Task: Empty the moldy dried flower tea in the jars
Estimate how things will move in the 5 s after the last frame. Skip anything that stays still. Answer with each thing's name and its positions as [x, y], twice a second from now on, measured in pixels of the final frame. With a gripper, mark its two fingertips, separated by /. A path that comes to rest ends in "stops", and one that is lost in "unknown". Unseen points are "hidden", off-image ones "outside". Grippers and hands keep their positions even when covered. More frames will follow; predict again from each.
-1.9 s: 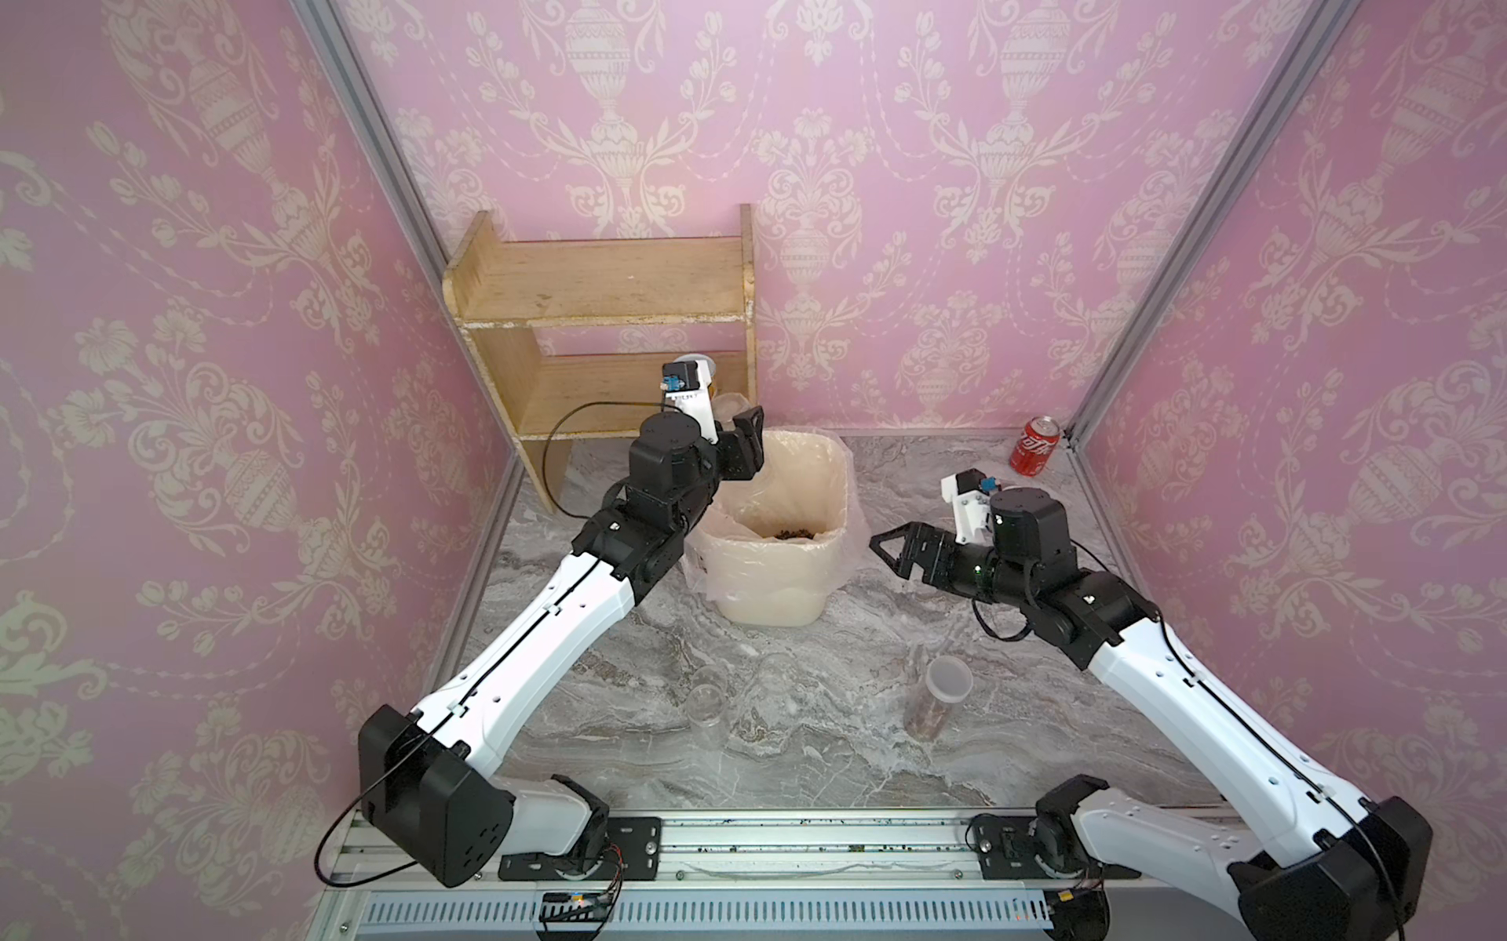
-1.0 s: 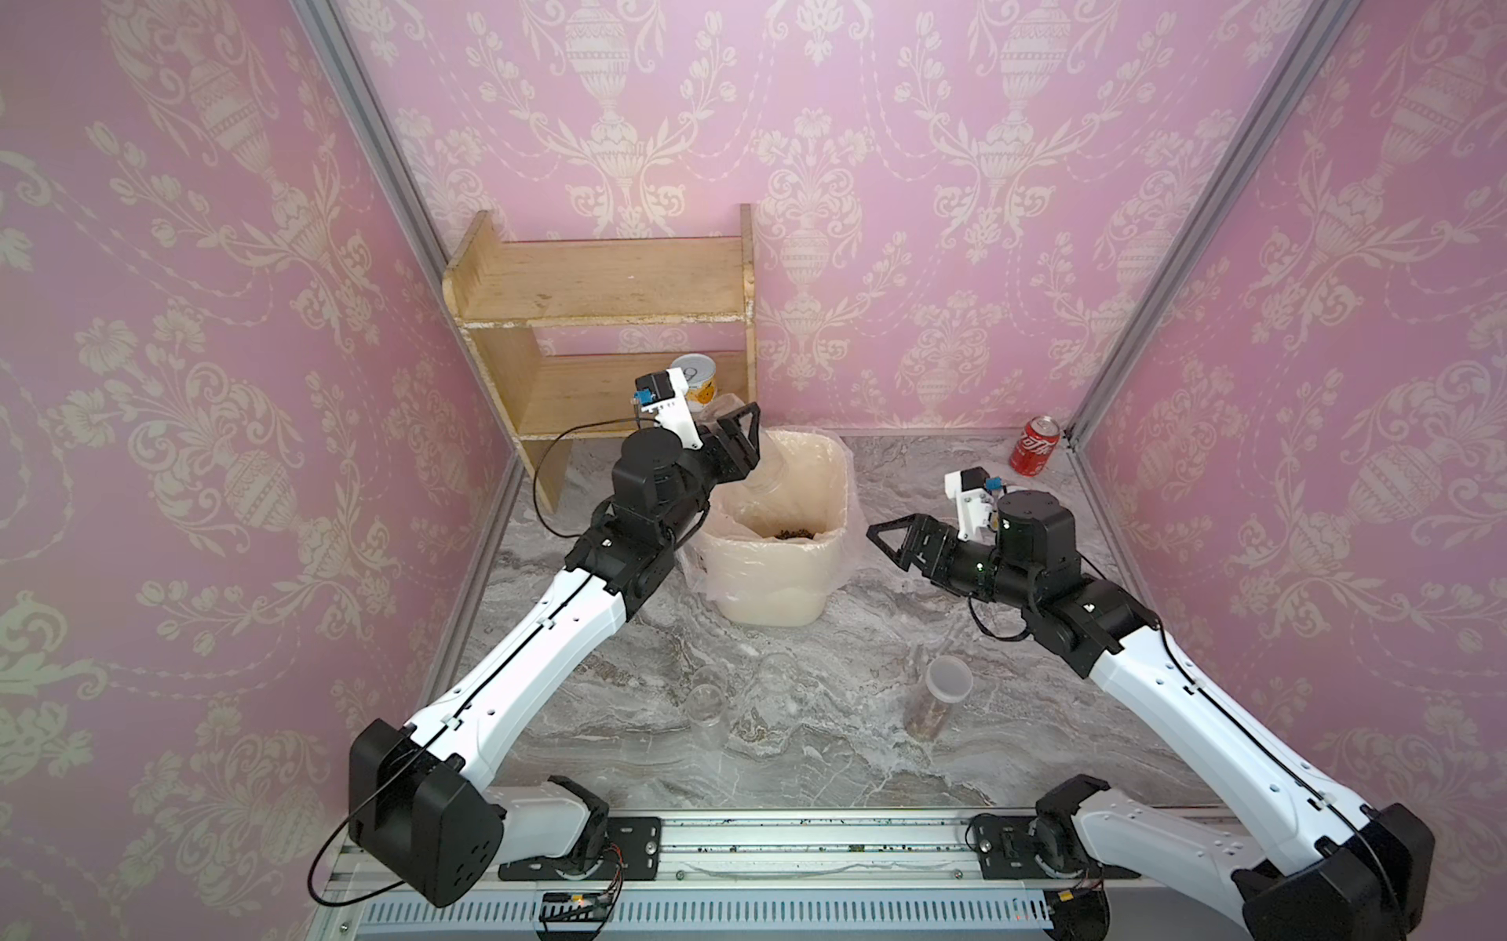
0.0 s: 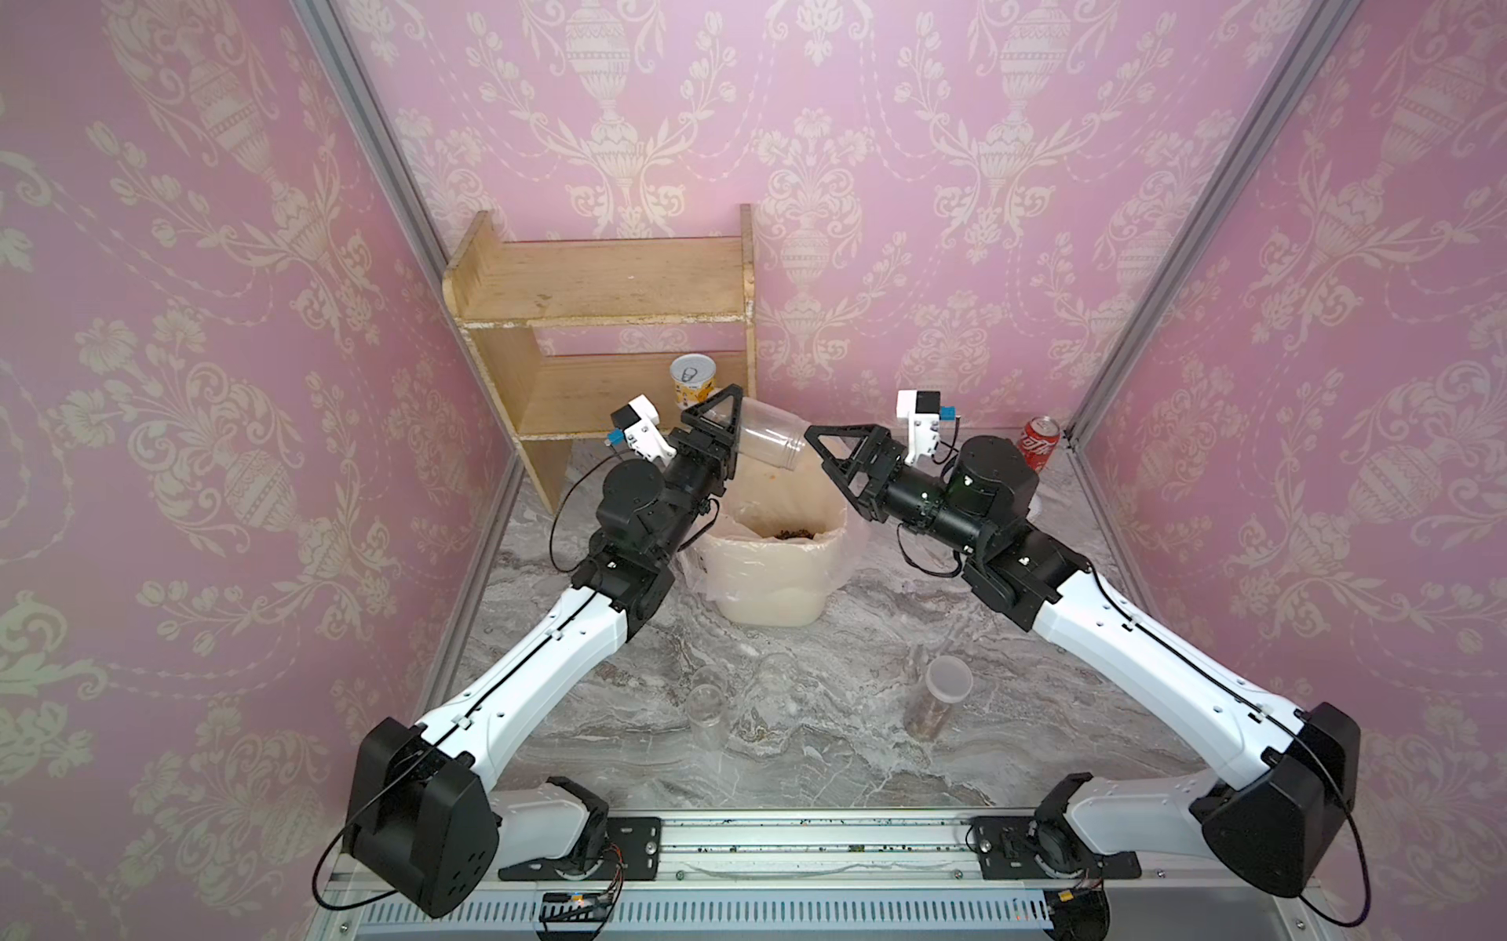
empty clear plastic jar: [763, 431] [765, 433] [766, 433] [769, 437] [775, 443] [797, 523] [791, 675] [767, 713] stops
robot's left gripper: [736, 416]/[737, 389] [740, 419]/[740, 391] [742, 419]/[740, 391] [744, 420]/[741, 392] [730, 429]/[732, 387] [630, 457]/[691, 448] [601, 548]/[672, 559] [590, 562]/[662, 572] stops
robot's right gripper: [808, 431]/[823, 462] [784, 421]/[798, 454] [770, 415]/[780, 444] [764, 419]/[771, 443] [772, 427]/[782, 448] [817, 491]/[842, 489] [794, 675]/[820, 641] [777, 742]/[800, 702] [770, 734]/[793, 695] stops

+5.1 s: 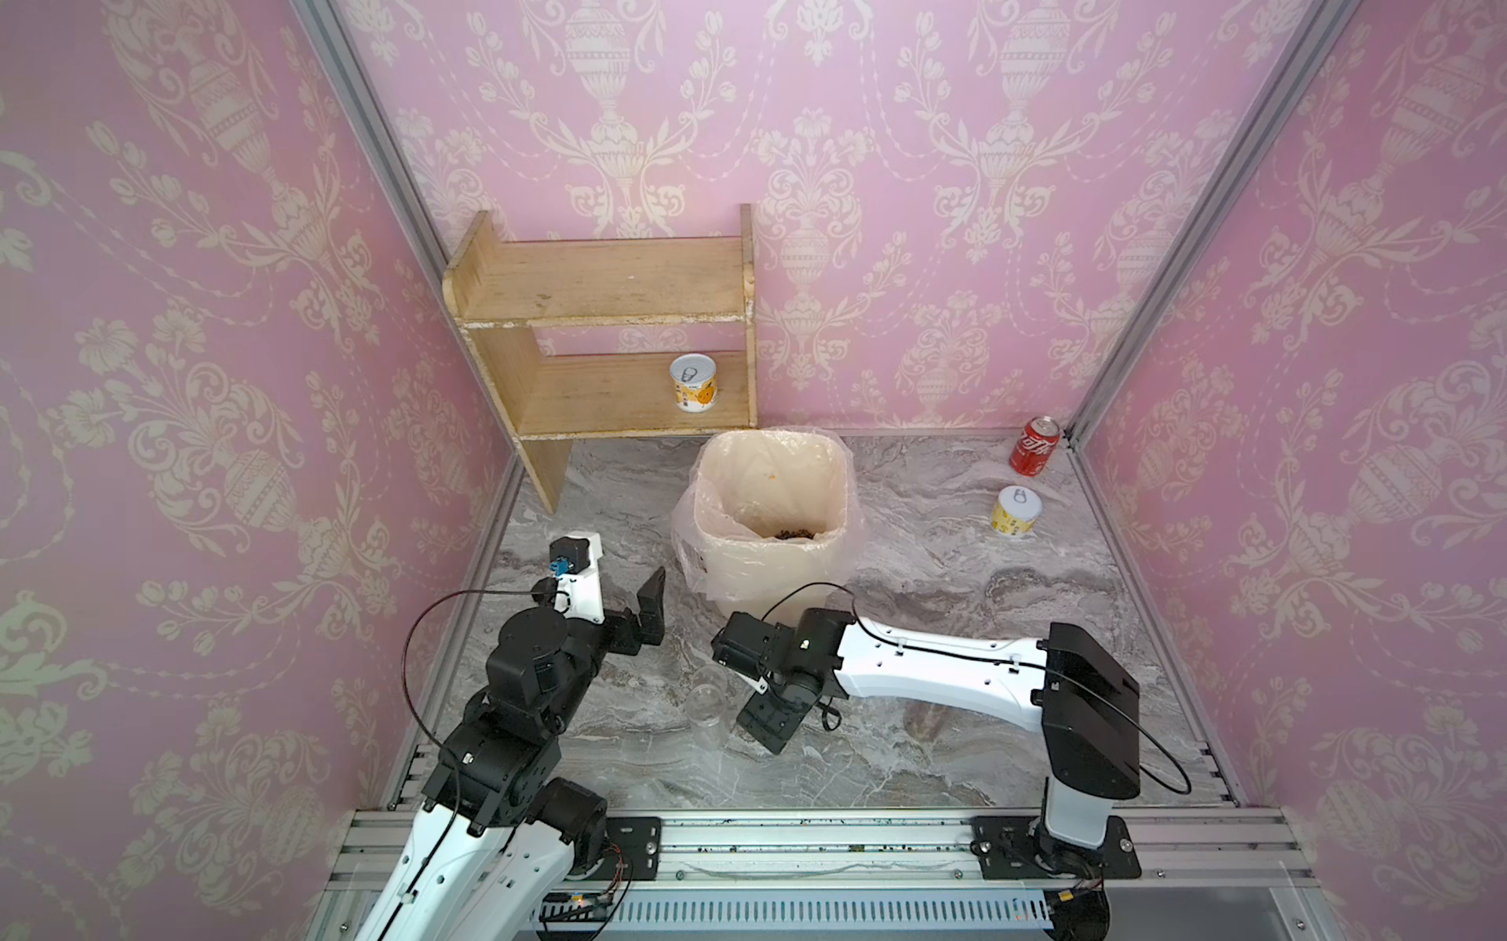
clear jar with dried flower tea: [937, 699] [937, 699] [937, 699] [937, 699] [937, 699] [937, 699] [911, 673] [856, 628] [829, 616] [819, 614] [815, 612]
translucent jar lid: hidden hidden [949, 678] hidden hidden hidden hidden [878, 595] [859, 593] [850, 590] [845, 588]
robot's left gripper: [592, 564]/[663, 572] [588, 565]/[660, 574] [669, 569]/[722, 607] [710, 585]/[753, 635] [737, 591]/[779, 642] [744, 594]/[787, 645] [755, 592]/[796, 647] [807, 613]/[836, 684] [816, 604]/[841, 669] [817, 610]/[833, 648] [809, 604]/[826, 642]
robot's right gripper: [760, 732]/[795, 683] [757, 700]/[800, 646] [869, 628]/[933, 596] [931, 679]/[998, 659] [922, 693]/[978, 677] [925, 687]/[965, 675] [908, 650]/[943, 638] [864, 604]/[896, 590] [840, 599]/[867, 587] [833, 599]/[859, 587] [823, 592]/[868, 575]

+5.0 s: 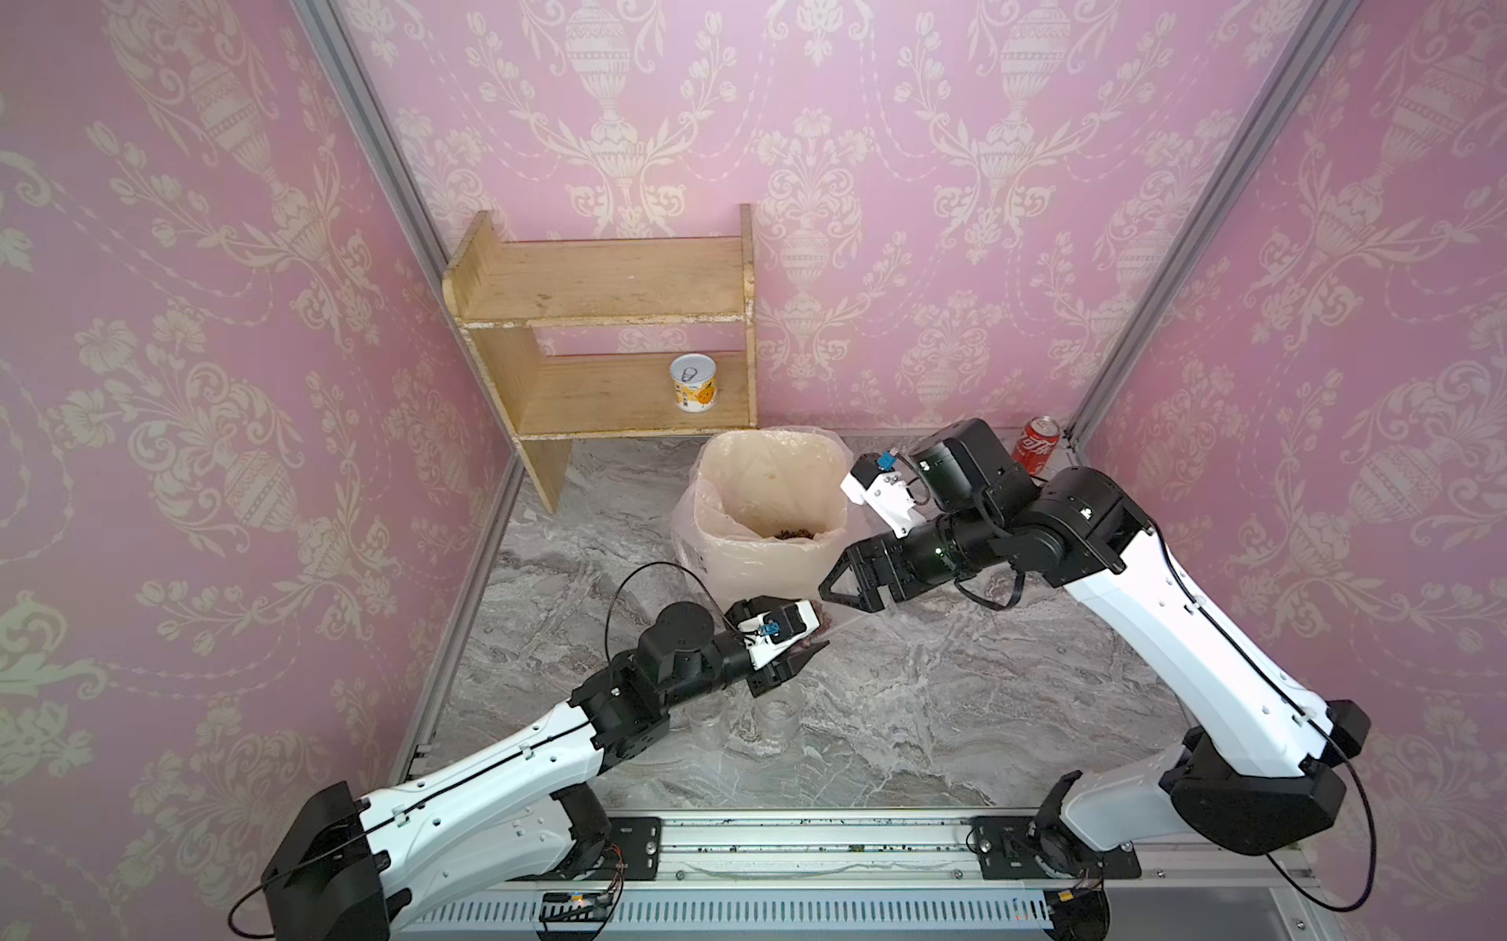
clear jar with dried flower tea: [815, 612] [798, 612] [801, 614] [808, 614] [799, 600] [784, 584] [777, 586] [779, 591] stops
translucent jar lid: [845, 588] [829, 588] [834, 590] [843, 590] [824, 574] [803, 554] [796, 555] [801, 564] [807, 572] stops
robot's left gripper: [809, 604]/[826, 642] [790, 596]/[808, 634] [788, 597]/[806, 634] [796, 611]/[812, 649] [804, 618]/[815, 654] [765, 586]/[786, 619] [758, 587]/[779, 619] [758, 587]/[779, 619] [763, 590]/[783, 623] [794, 628]/[805, 665] [773, 603]/[791, 637]
robot's right gripper: [823, 592]/[868, 574] [837, 582]/[880, 570] [836, 594]/[862, 588] [837, 610]/[844, 575] [830, 618]/[823, 565] [821, 571]/[862, 523] [786, 565]/[832, 547] [780, 562]/[816, 549] [785, 574]/[809, 554] [817, 629]/[809, 583] [802, 625]/[814, 545]

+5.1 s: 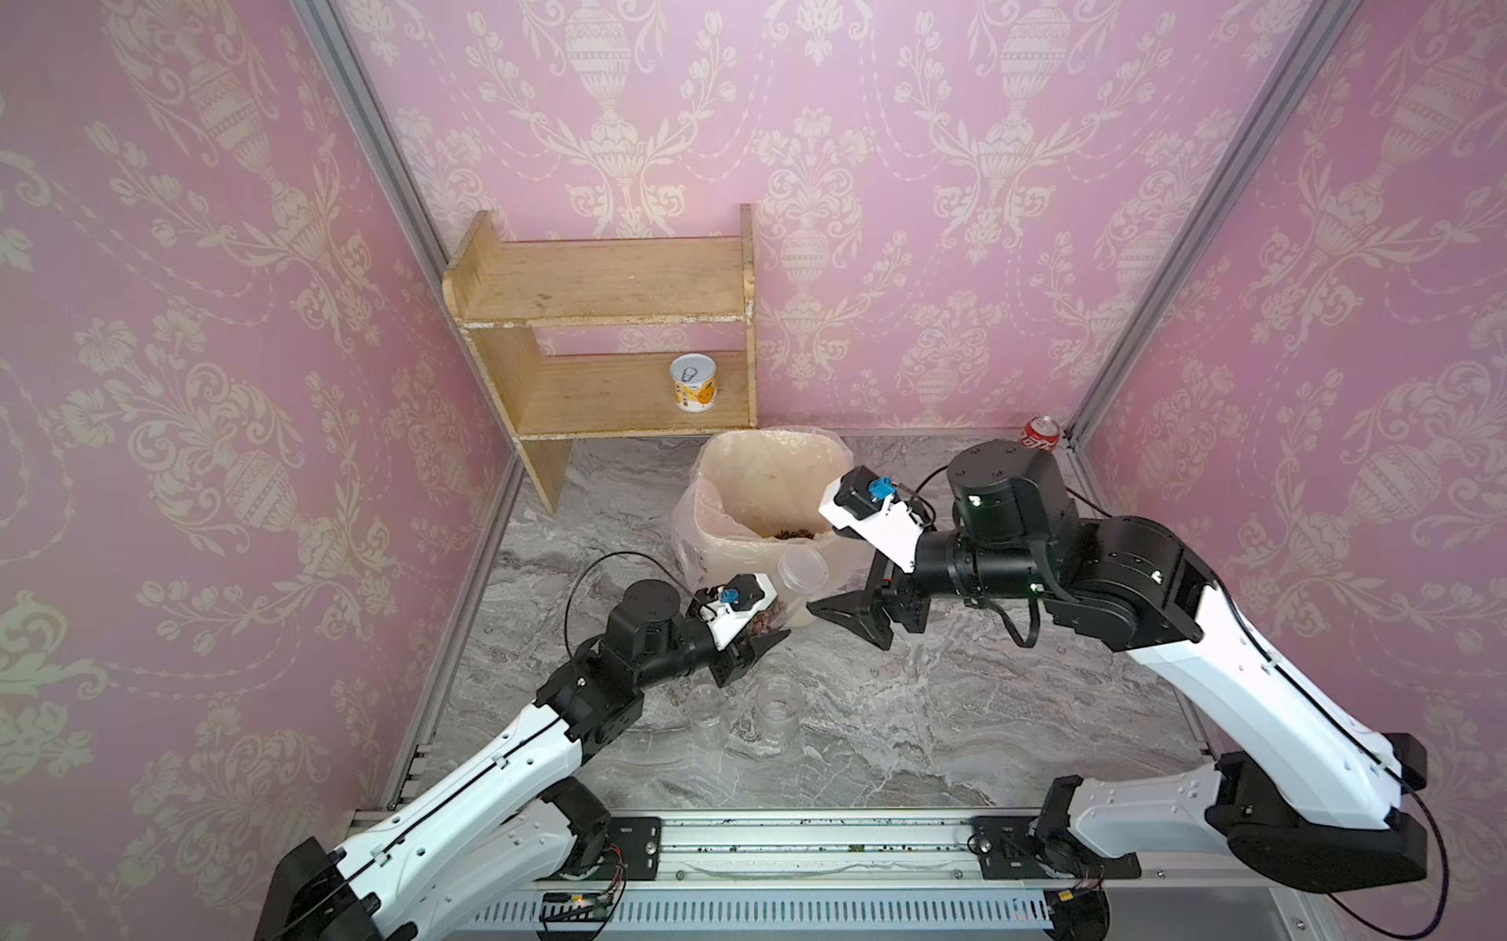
robot's left gripper: [769, 598]/[787, 632] [761, 597]/[781, 629] [761, 596]/[781, 629] [762, 598]/[781, 631] [774, 627]/[788, 662] [766, 610]/[784, 644] [752, 593]/[771, 626] [752, 593]/[772, 626] [752, 592]/[772, 626] [752, 593]/[772, 626] [772, 612]/[786, 649]
robot's right gripper: [809, 605]/[835, 531] [784, 574]/[833, 547] [780, 573]/[814, 558] [784, 579]/[805, 555] [807, 616]/[796, 572] [797, 580]/[813, 512] [788, 551]/[831, 539] [779, 573]/[817, 564] [776, 573]/[809, 565] [778, 575]/[805, 567] [806, 626]/[805, 581]

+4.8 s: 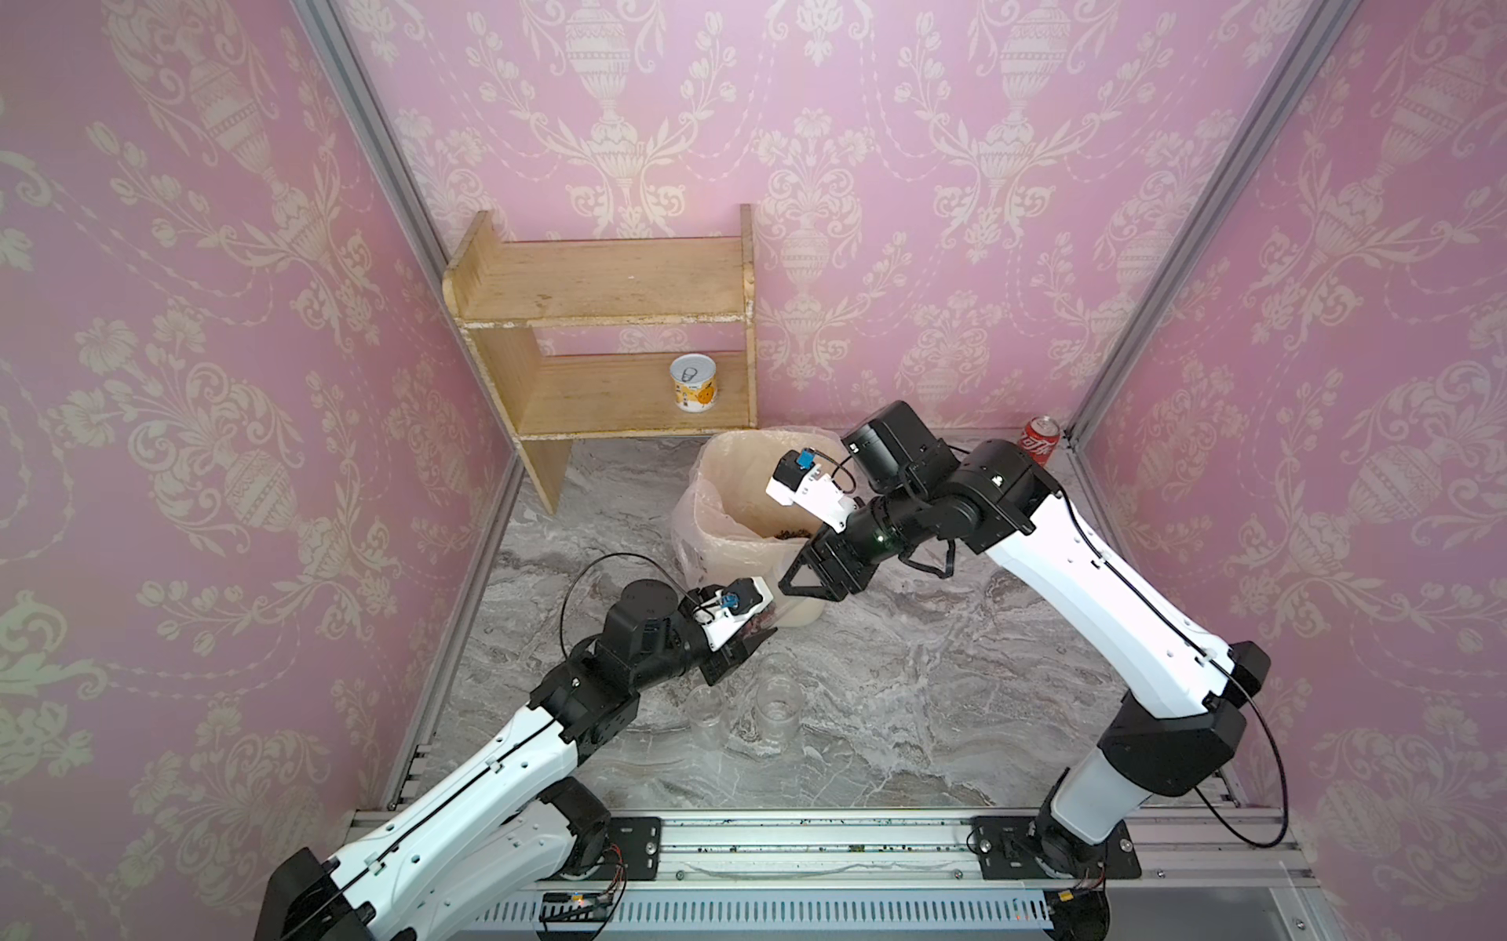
translucent jar lid: [801, 576] [810, 590] [808, 581] [804, 579] [801, 576] [803, 578] [806, 580] [809, 582] [854, 599] [891, 635] [888, 650]
robot's right gripper: [783, 590]/[801, 565] [814, 631]/[803, 584] [812, 618]/[824, 534] [786, 560]/[839, 532] [786, 578]/[831, 561] [782, 580]/[821, 566] [788, 588]/[809, 563] [805, 617]/[795, 570] [852, 619]/[857, 571] [875, 644]/[900, 616] [878, 640]/[910, 629]

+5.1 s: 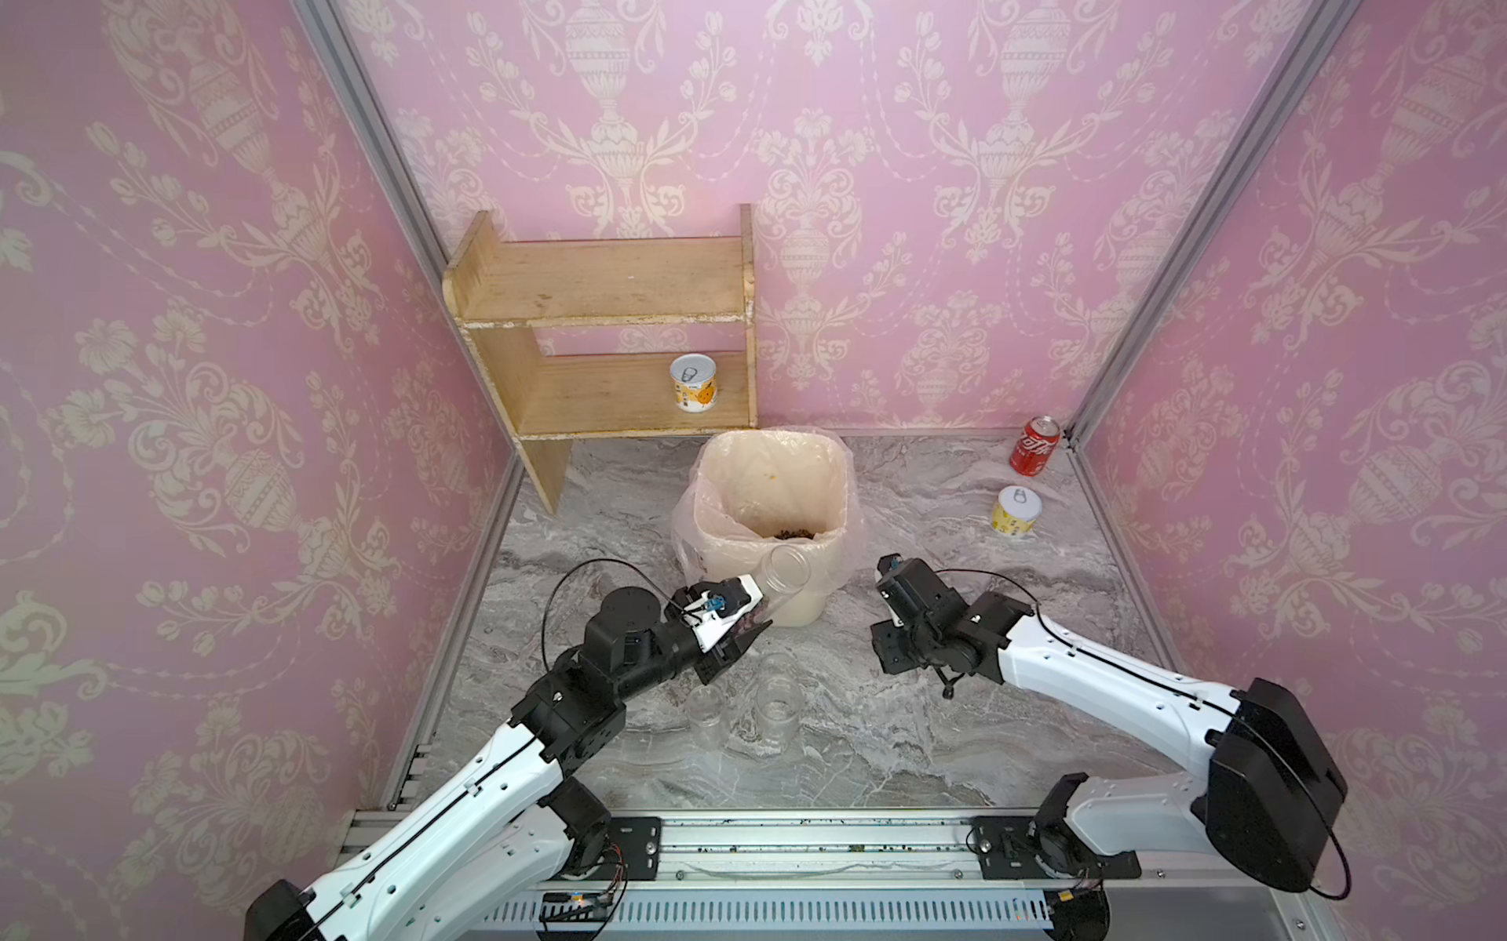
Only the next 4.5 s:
clear jar with dried flower tea: [765, 595] [765, 595] [765, 595] [765, 595] [760, 580] [760, 533] [769, 495] [759, 491] stops
robot's left gripper: [748, 588]/[769, 622] [748, 589]/[769, 623] [748, 589]/[769, 622] [748, 588]/[769, 622] [745, 588]/[767, 621] [718, 516]/[742, 552] [715, 468]/[727, 505] [708, 448]/[708, 485] [706, 436]/[698, 470] [706, 428]/[694, 460]
robot's right gripper: [875, 646]/[906, 636] [863, 654]/[894, 648] [854, 663]/[885, 659] [848, 666]/[879, 664] [842, 668]/[882, 666] [875, 627]/[934, 624] [887, 596]/[945, 582] [892, 606]/[950, 590] [888, 607]/[944, 593] [882, 612]/[937, 599]

